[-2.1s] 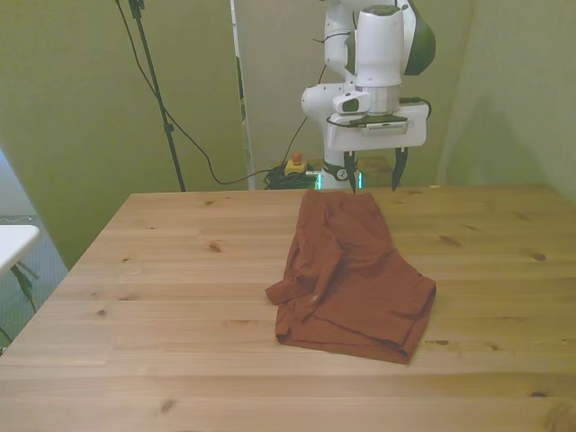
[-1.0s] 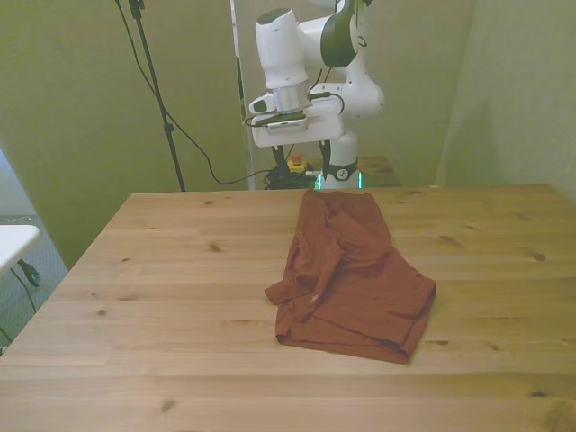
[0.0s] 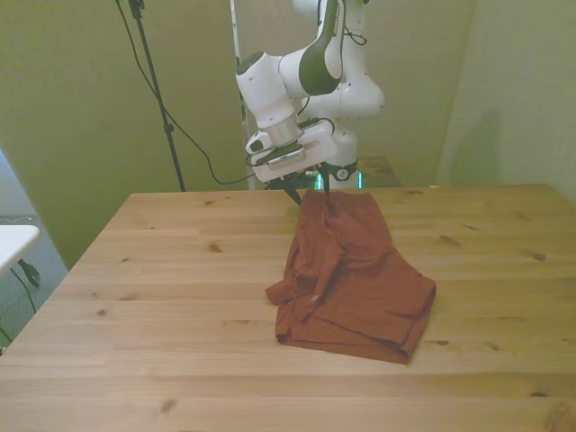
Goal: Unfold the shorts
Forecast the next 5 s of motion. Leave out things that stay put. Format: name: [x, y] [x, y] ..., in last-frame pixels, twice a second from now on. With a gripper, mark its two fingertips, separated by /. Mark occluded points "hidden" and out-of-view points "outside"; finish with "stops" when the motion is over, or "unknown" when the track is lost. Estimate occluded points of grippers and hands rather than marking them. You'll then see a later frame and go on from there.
gripper: [299, 202]/[329, 194] [311, 204]/[327, 198] [316, 201]/[319, 199] [335, 188]/[335, 188] [343, 183]/[343, 183] [357, 182]/[357, 182] [358, 171]/[358, 171] [377, 171]/[377, 171] [397, 181]/[397, 181] [421, 191]/[421, 191] [423, 194]/[423, 194]

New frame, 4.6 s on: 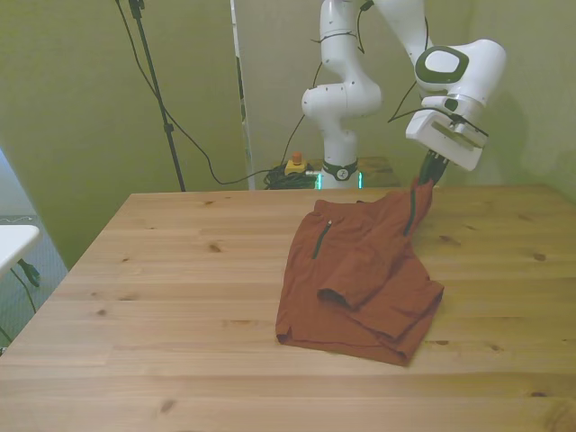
gripper: [423, 191]/[423, 191] [426, 194]/[426, 194] [426, 194]/[435, 199] [381, 170]/[414, 178] [331, 229]/[375, 232] [311, 267]/[354, 269] [315, 286]/[358, 287] [325, 290]/[357, 289] [332, 289]/[347, 288] [353, 282]/[353, 282] [416, 268]/[416, 268]

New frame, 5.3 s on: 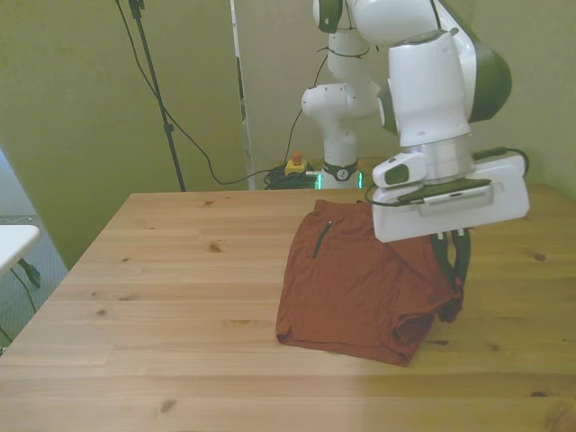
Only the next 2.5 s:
rust-orange shorts: [365, 278] [386, 280] [397, 281] stops
gripper: [454, 285]/[454, 285] [514, 308]/[514, 308] [546, 300]/[546, 300] [556, 294]/[561, 293] [546, 279]/[572, 274] [490, 247]/[533, 247]

